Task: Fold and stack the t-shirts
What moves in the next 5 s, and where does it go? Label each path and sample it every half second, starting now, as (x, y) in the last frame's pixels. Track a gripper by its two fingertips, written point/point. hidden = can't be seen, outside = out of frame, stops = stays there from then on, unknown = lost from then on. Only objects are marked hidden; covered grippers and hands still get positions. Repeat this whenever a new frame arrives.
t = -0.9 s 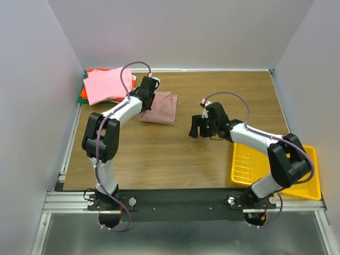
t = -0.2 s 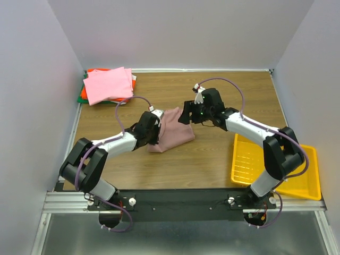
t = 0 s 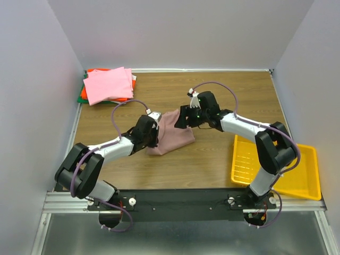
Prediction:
dusty pink folded t-shirt: (171, 133) (168, 133) (167, 133) (167, 133) (168, 132) (169, 127) (160, 107) (142, 92) (122, 74) (110, 82) (103, 86)
robot's left gripper: (158, 142)/(158, 142) (148, 144)/(163, 145) (139, 149)/(152, 144) (146, 145)/(157, 139) (155, 139)/(166, 132) (164, 135)/(164, 135) (150, 98)/(150, 98) (135, 84)/(135, 84) (111, 64)/(111, 64) (82, 77)/(100, 76) (104, 86)/(124, 81)
robot's right gripper: (175, 126)/(184, 124) (179, 133)/(184, 133) (179, 132)/(184, 132) (179, 132)/(184, 132) (179, 132)/(184, 132) (180, 133)/(185, 132) (183, 135)/(191, 134) (184, 137)/(192, 136) (184, 139)/(192, 137) (182, 140)/(194, 137) (187, 133)/(200, 130)

